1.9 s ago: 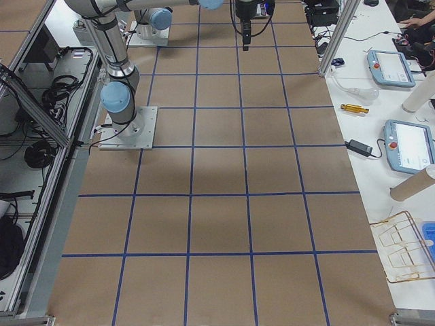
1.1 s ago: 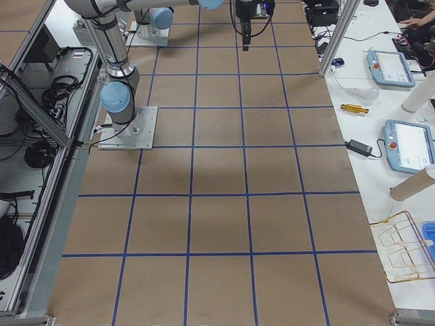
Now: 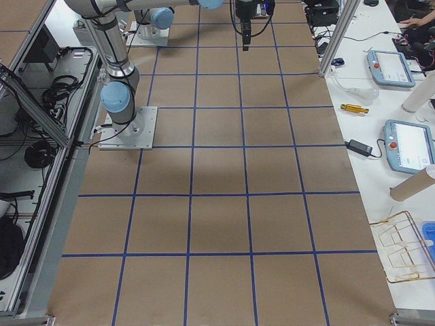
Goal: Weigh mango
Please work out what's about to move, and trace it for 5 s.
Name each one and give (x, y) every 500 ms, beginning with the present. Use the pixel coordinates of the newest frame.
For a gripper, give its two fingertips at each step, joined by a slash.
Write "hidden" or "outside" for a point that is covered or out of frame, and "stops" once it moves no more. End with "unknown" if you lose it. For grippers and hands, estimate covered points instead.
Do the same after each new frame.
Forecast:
robot's left gripper: outside outside outside outside outside/(246, 0) (254, 6)/(245, 7) (254, 7)/(243, 9) (255, 3)/(243, 5) outside outside outside

